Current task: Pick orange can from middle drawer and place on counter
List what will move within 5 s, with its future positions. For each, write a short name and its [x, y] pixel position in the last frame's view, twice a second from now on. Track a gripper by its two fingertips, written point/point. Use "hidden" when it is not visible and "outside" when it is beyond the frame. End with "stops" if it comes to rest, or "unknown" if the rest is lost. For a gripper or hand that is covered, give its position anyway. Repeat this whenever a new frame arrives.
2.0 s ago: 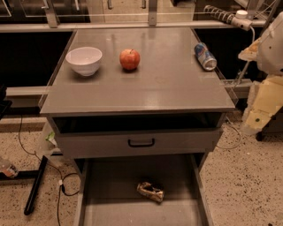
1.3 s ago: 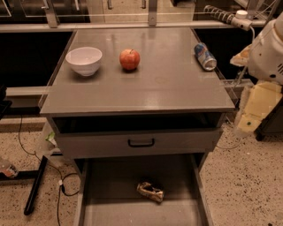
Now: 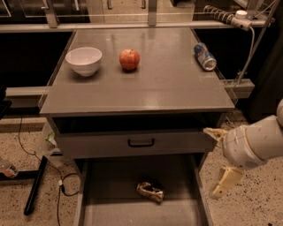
white gripper with yellow fingers: [204, 130]/[213, 197] [200, 137]/[209, 201] [193, 143]/[198, 202] [188, 151]/[190, 204] [183, 158]/[183, 210] [179, 165]/[177, 215] [176, 166]/[173, 215] [170, 169]/[164, 215] [165, 172]/[155, 215] [162, 175]/[152, 214] [158, 178]/[150, 209]

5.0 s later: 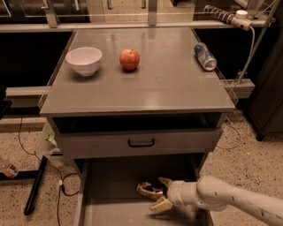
crushed orange can: [150, 192] [150, 192] [149, 192] [150, 192] [153, 191] [159, 183] [165, 175] [171, 159] [173, 154] [173, 144] [172, 113]
white gripper with yellow fingers: [158, 178]/[150, 209] [156, 181]/[150, 204] [154, 184]/[149, 199] [155, 184]/[150, 198] [157, 183]/[153, 198] [163, 175]/[160, 191] [169, 166]/[167, 184] [175, 150]/[174, 169] [177, 146]/[175, 164] [178, 134]/[175, 154] [178, 104]/[176, 125]

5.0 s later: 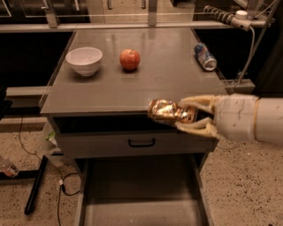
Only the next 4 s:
crushed orange can: [172, 113] [170, 80] [161, 68] [154, 68] [157, 73] [159, 77] [158, 79] [159, 78] [160, 77]
white gripper with yellow fingers: [178, 104]/[176, 125] [175, 69]/[173, 90] [166, 56]/[164, 75] [160, 56]/[157, 71] [161, 61]/[159, 75] [163, 66]/[160, 78] [164, 68]/[161, 80] [165, 66]/[160, 81] [168, 60]/[159, 85]

